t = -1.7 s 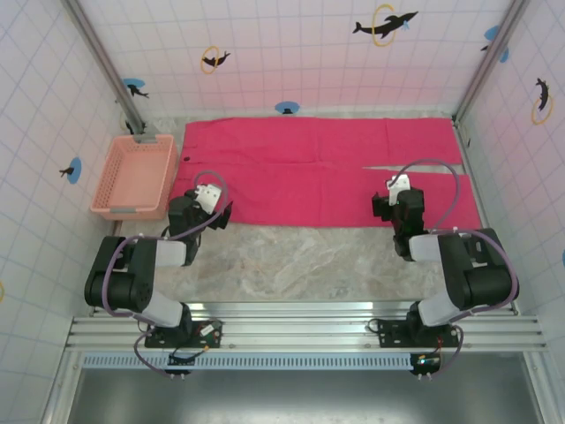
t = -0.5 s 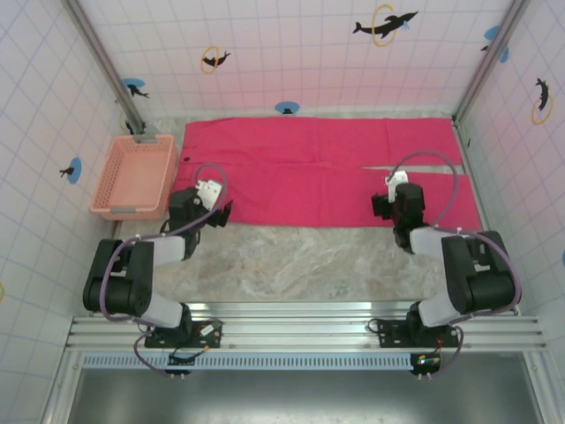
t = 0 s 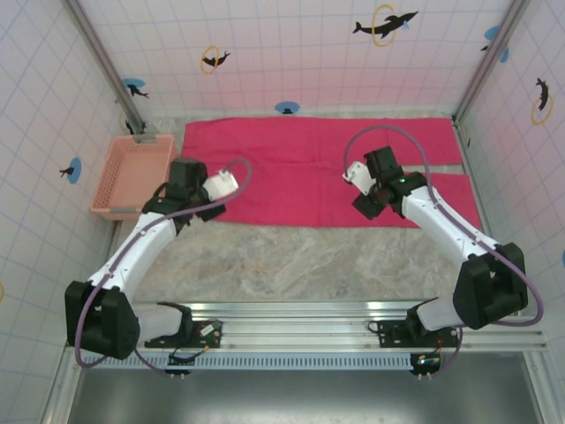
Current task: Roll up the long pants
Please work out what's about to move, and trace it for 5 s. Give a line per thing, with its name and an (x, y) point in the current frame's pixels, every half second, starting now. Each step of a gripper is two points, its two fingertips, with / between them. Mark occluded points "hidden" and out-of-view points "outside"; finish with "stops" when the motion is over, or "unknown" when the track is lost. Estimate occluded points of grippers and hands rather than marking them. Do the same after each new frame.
pink-red long pants: (322, 172) (322, 172) (322, 172) (322, 172) (322, 172) (322, 171) (322, 171) (321, 173) (318, 179) (316, 166) (314, 159)
robot's left gripper: (203, 172)/(219, 200) (219, 210)/(224, 239) (227, 212)/(229, 234) (234, 206)/(235, 215) (234, 212)/(234, 212) (232, 211)/(232, 212) (231, 210)/(231, 210) (223, 208)/(223, 209) (219, 215)/(219, 215) (217, 152)/(217, 152) (225, 143)/(226, 143)
robot's right gripper: (360, 205)/(377, 184) (377, 226)/(394, 207) (391, 223)/(410, 207) (404, 234)/(425, 217) (400, 234)/(411, 224) (401, 231)/(414, 221) (404, 223)/(404, 223) (409, 223)/(409, 222) (422, 217)/(423, 217) (415, 152)/(415, 152) (407, 134)/(407, 133)

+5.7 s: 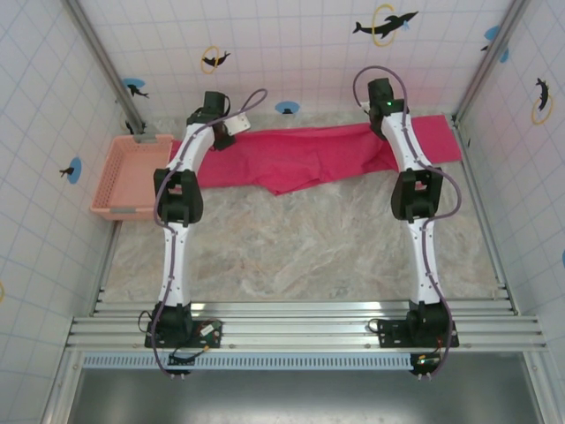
pink-red long pants: (311, 156) (313, 156) (314, 156) (314, 156) (314, 156) (314, 156) (314, 156) (313, 155) (317, 153) (327, 152) (330, 154)
robot's left gripper: (225, 134)/(228, 139) (211, 121)/(227, 141) (197, 128)/(218, 144) (208, 134)/(229, 150) (208, 137)/(228, 153) (207, 137)/(228, 153) (202, 141)/(224, 154) (204, 139)/(225, 153) (211, 122)/(233, 139) stops
robot's right gripper: (395, 126)/(397, 124) (392, 123)/(410, 112) (406, 128)/(427, 119) (387, 170)/(404, 162) (375, 183)/(390, 173) (379, 180)/(390, 171) (403, 155)/(404, 154) (446, 125)/(446, 125) (457, 108)/(458, 108) (467, 96)/(468, 96) (460, 111)/(474, 111)

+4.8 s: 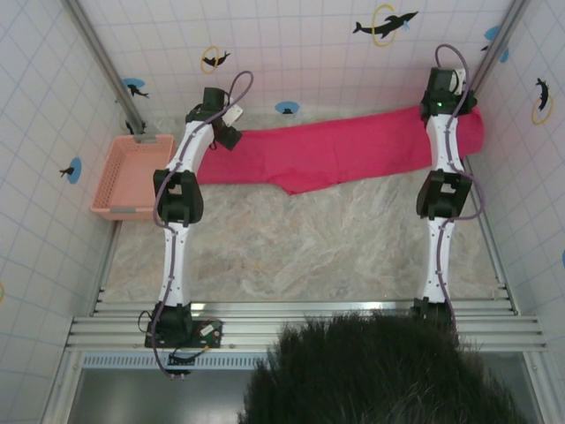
pink-red long pants: (334, 152) (327, 155) (328, 153) (325, 153) (319, 156) (312, 160) (309, 162) (308, 161) (307, 160) (307, 160) (308, 164)
robot's left gripper: (213, 125)/(234, 141) (216, 121)/(237, 136) (242, 117)/(260, 137) (226, 136)/(247, 152) (214, 154)/(238, 166) (193, 167)/(219, 177) (192, 167)/(218, 178) (196, 169)/(221, 182) (205, 164)/(229, 179) (210, 164)/(234, 178) (234, 151)/(260, 159)
robot's right gripper: (474, 102)/(476, 102) (455, 118)/(474, 119) (470, 151)/(490, 162) (444, 159)/(460, 175) (435, 147)/(450, 163) (445, 152)/(457, 170) (439, 158)/(450, 175) (445, 147)/(454, 165) (445, 136)/(448, 146) (441, 137)/(442, 139) (450, 149)/(451, 151)

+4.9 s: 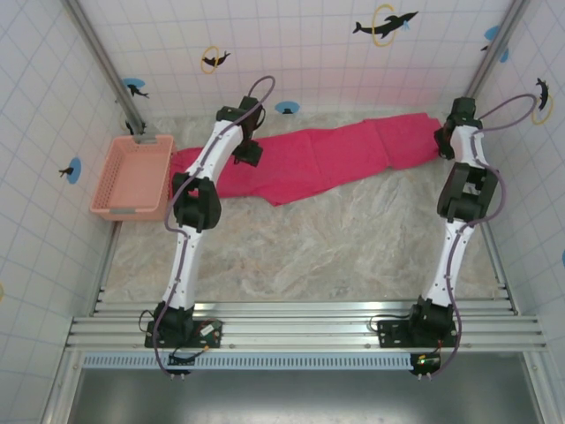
pink-red long pants: (307, 162) (314, 171) (322, 176) (327, 180) (324, 178) (312, 176) (301, 177) (294, 178) (287, 178) stops
robot's left gripper: (225, 153)/(251, 163) (286, 148)/(312, 153) (295, 171)/(320, 175) (319, 179)/(345, 181) (319, 172)/(344, 168) (186, 153)/(212, 142) (194, 185)/(218, 173) (196, 182)/(217, 166) (197, 180)/(217, 164) (210, 177)/(232, 162) (207, 167)/(225, 148)
robot's right gripper: (446, 146)/(447, 148) (475, 163)/(476, 165) (483, 156)/(484, 158) (476, 151)/(477, 153) (434, 117)/(436, 119) (340, 119)/(342, 120) (273, 106)/(275, 106) (236, 151)/(238, 151) (227, 169)/(239, 173) (264, 150)/(277, 151) (234, 189)/(246, 183)

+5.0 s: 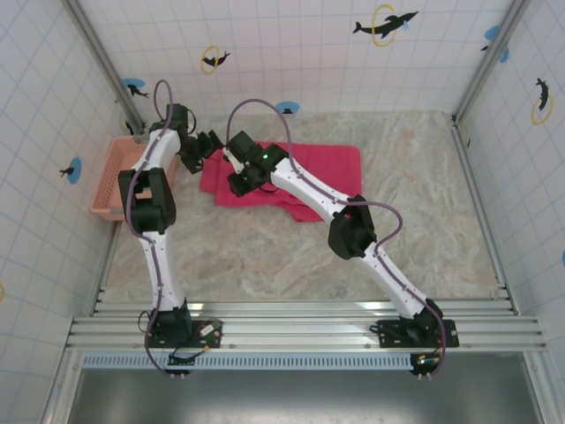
pink-red long pants: (285, 178) (285, 178) (285, 178) (285, 178) (291, 178) (302, 176) stops
robot's left gripper: (207, 167)/(225, 149) (204, 181)/(221, 161) (206, 182)/(223, 163) (206, 182)/(224, 163) (216, 182)/(234, 163) (226, 180)/(242, 161) (226, 180)/(243, 161) (228, 180)/(244, 160) (228, 179)/(244, 159) (222, 181)/(238, 161) (206, 188)/(226, 171)
robot's right gripper: (234, 189)/(246, 183) (232, 196)/(243, 188) (232, 187)/(241, 180) (238, 184)/(247, 177) (235, 187)/(245, 180) (244, 189)/(252, 183) (254, 183)/(254, 183) (252, 176)/(252, 176) (237, 180)/(237, 180) (239, 194)/(239, 194) (244, 188)/(258, 182)

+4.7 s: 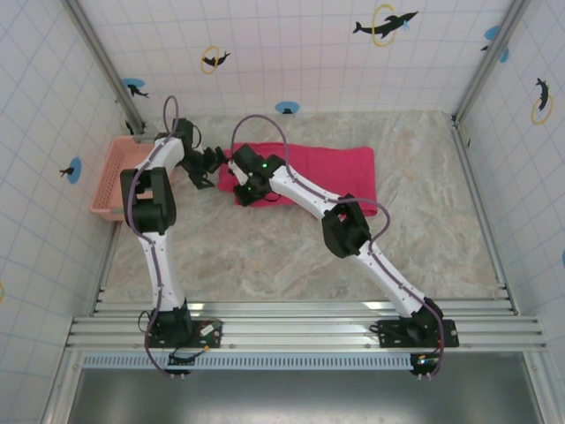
pink-red long pants: (300, 178) (300, 178) (300, 178) (300, 178) (300, 177) (285, 180) (284, 185) stops
robot's left gripper: (214, 184)/(232, 166) (207, 183)/(227, 166) (258, 169)/(280, 157) (262, 172)/(283, 158) (271, 154)/(286, 135) (289, 143)/(297, 122) (286, 142)/(293, 122) (249, 122)/(263, 107) (214, 168)/(242, 164) (208, 196)/(237, 195) (205, 194)/(235, 195)
robot's right gripper: (240, 201)/(247, 198) (270, 144)/(286, 142) (357, 151)/(374, 152) (358, 169)/(365, 170) (362, 179)/(363, 179) (312, 228)/(315, 228) (291, 226)/(308, 224) (314, 239)/(321, 222) (312, 247)/(315, 229) (304, 245)/(305, 229) (284, 245)/(286, 237)

